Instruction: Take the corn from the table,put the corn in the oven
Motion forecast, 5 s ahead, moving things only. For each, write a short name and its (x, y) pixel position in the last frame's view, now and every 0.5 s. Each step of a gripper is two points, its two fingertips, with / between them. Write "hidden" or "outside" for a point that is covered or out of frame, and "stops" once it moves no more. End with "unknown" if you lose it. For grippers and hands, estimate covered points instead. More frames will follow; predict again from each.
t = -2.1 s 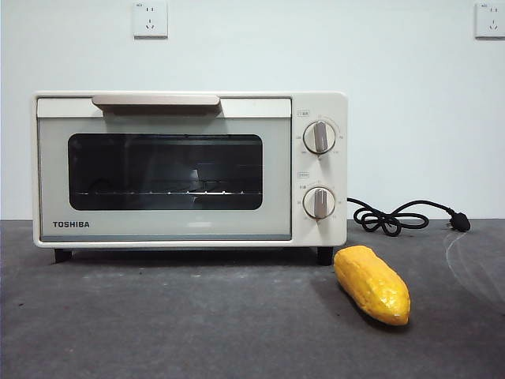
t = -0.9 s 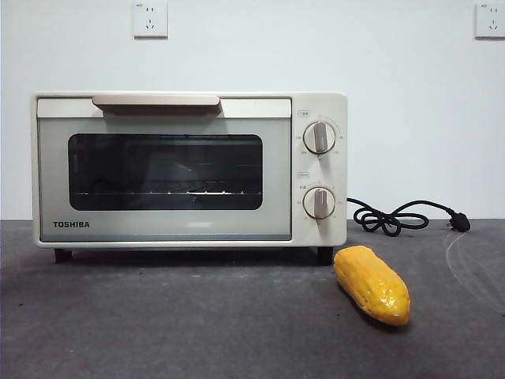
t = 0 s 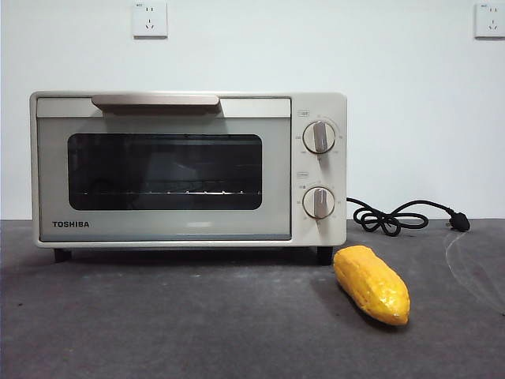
yellow corn cob: (372, 285) (372, 285) (372, 285) (365, 260) (351, 208) hidden hidden hidden hidden hidden hidden
oven door with glass window: (164, 168) (164, 168) (164, 168) (164, 168) (164, 168) (164, 168) (164, 168) (163, 168) (158, 172) (151, 214) (148, 259)
left gripper: outside outside outside outside outside (148, 31)/(152, 28) (155, 78)/(160, 74) (156, 98)/(162, 95) (143, 112)/(150, 109) (138, 113)/(146, 110) (150, 91)/(158, 88)
right gripper: outside (329, 80)/(411, 103) (326, 210)/(414, 215) (327, 250)/(403, 253) (335, 207)/(377, 204) outside outside outside outside outside outside

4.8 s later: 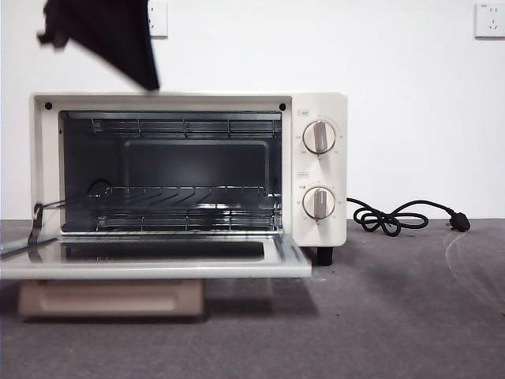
yellow corn cob: hidden hidden (133, 16) (112, 76) (116, 119) (152, 151) (167, 175) (169, 180) stops
right gripper: outside outside (120, 22)/(151, 20) (101, 84)/(127, 73) (113, 129)/(130, 113) (156, 161)/(164, 142) (177, 184)/(181, 150) (163, 178)/(172, 143) (87, 133)/(119, 118) outside outside

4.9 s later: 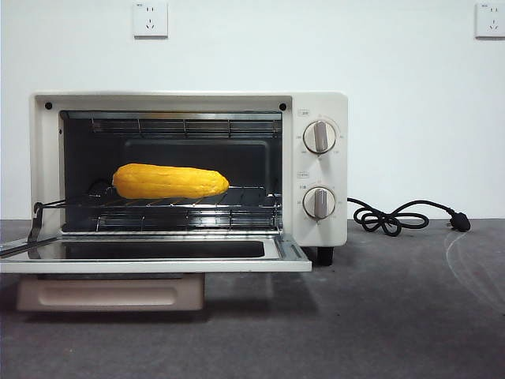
yellow corn cob: (170, 182) (170, 182) (170, 182) (170, 182) (170, 182) (170, 182) (171, 178) (176, 170) (181, 169) (184, 174) (185, 177)
oven door with glass window: (148, 257) (148, 257) (148, 257) (148, 257) (148, 257) (148, 257) (148, 243) (152, 196) (158, 170) (162, 168) (164, 168)

